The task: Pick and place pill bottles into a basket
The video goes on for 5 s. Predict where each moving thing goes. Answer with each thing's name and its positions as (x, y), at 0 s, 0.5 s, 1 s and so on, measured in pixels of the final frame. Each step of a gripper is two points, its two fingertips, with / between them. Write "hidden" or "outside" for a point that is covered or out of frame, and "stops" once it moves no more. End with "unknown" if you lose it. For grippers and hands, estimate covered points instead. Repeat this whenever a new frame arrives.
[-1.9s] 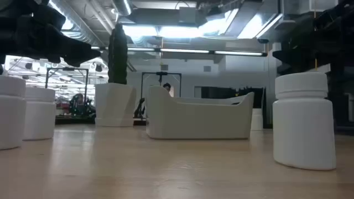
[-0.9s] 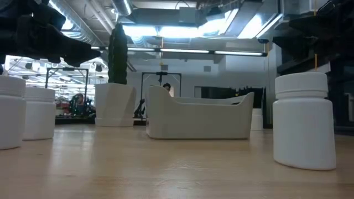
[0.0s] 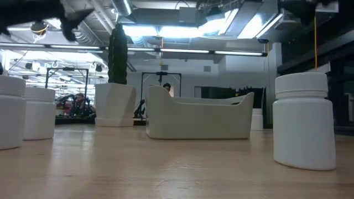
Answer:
robot's left gripper: (95, 7)/outside outside outside (162, 9)/outside (157, 31)/(157, 14) (156, 33)/(158, 17) stops
robot's right gripper: outside/(276, 2) outside outside outside outside (246, 37)/(251, 39) (255, 80)/(262, 82) (247, 93)/(253, 95) (250, 104)/(257, 104) (248, 116)/(255, 115) (253, 119)/(259, 119)

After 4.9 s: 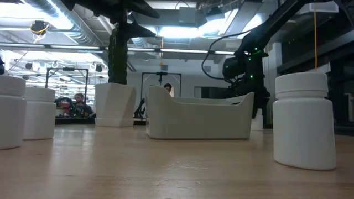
white pill bottle: (256, 119) (257, 119) (240, 90) (228, 94) (216, 98) (208, 103) (214, 114) (213, 114) stops
robot's left gripper: (156, 34)/(159, 17) (156, 35)/(159, 18) (154, 40)/(158, 27) (149, 32)/(152, 18) (148, 23)/(149, 8) (146, 10)/outside (137, 2)/outside (137, 5)/outside (137, 6)/outside (141, 15)/outside (156, 71)/(158, 58)
robot's right gripper: (252, 119)/(259, 119) (254, 118)/(257, 118) (239, 83)/(241, 85) (222, 8)/(218, 18) (208, 67)/(208, 72) (204, 102)/(204, 104) (217, 114)/(217, 114) (212, 112)/(213, 113) (210, 86)/(213, 90) outside outside

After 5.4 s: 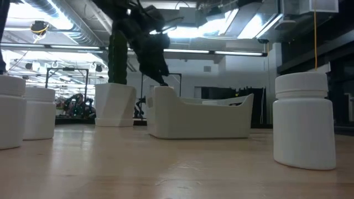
white pill bottle: hidden hidden hidden hidden hidden hidden hidden (192, 69) (187, 99) (190, 113) (190, 115)
robot's left gripper: (164, 83)/(169, 76) (159, 99)/(163, 99) (159, 99)/(164, 100) (164, 109)/(168, 111) (166, 109)/(170, 110) (166, 109)/(168, 110) (187, 71)/(188, 70) (193, 57)/(193, 52) (185, 92)/(185, 90) (191, 101)/(193, 97) (192, 58)/(191, 50)
robot's right gripper: outside/(237, 6) outside/(236, 7) outside/(236, 7) outside/(236, 7) outside/(236, 7) outside/(236, 7) outside/(236, 7) outside/(250, 8) outside/(252, 4) outside/(252, 4) outside/(257, 8)

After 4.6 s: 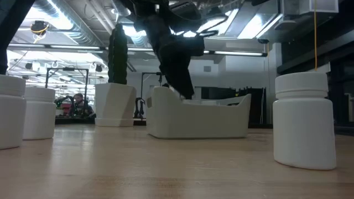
white pill bottle: hidden hidden hidden hidden hidden (348, 76) (276, 57) (224, 69) (222, 100) (223, 111) (218, 110)
robot's left gripper: (191, 99)/(193, 94) (189, 49)/(188, 41) (176, 25)/(179, 21) (174, 28)/(174, 25) (174, 28)/(173, 25) (175, 28)/(174, 24) (162, 18)/(162, 19) outside outside outside outside
robot's right gripper: outside/(252, 4) outside/(261, 9) (331, 33)/(325, 54) outside outside outside (257, 30)/(259, 37) (213, 66)/(214, 69) (228, 108)/(227, 108) (221, 107)/(223, 107) (214, 34)/(220, 37)

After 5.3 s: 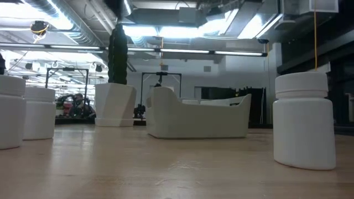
white pill bottle: (36, 113) (36, 113) (36, 113) (36, 113) (36, 111) (46, 101) (126, 40) (180, 70) (172, 110) (170, 115) (170, 115)
robot's left gripper: (121, 20)/(120, 8) (59, 45)/(46, 31) (52, 62)/(46, 50) (39, 105)/(33, 98) (53, 111)/(53, 106) (53, 109)/(52, 104) (142, 33)/(142, 19) (190, 68)/(190, 60) (177, 109)/(176, 108) (171, 99)/(172, 95) (165, 42)/(173, 15)
robot's right gripper: outside outside outside/(264, 1) outside/(264, 1) outside outside outside outside/(263, 0) outside outside outside/(271, 2)

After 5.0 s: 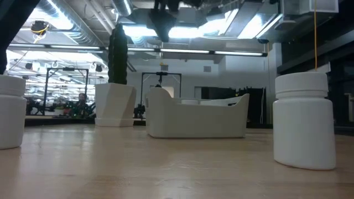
white pill bottle: (2, 112) (2, 112) (2, 112) (3, 112) (4, 112) (4, 112) (9, 106) (52, 71) (159, 40) (170, 73) (168, 104)
robot's left gripper: (165, 42)/(173, 15) (139, 27)/outside (52, 18)/outside (8, 65)/outside (27, 81)/(5, 48) (27, 95)/outside (16, 124)/outside (65, 79)/(54, 60) (165, 44)/(165, 31) (172, 77)/(173, 69) (169, 113)/(170, 108)
robot's right gripper: outside/(271, 2) (289, 20)/(268, 27) outside/(254, 10) outside outside outside outside outside outside outside outside

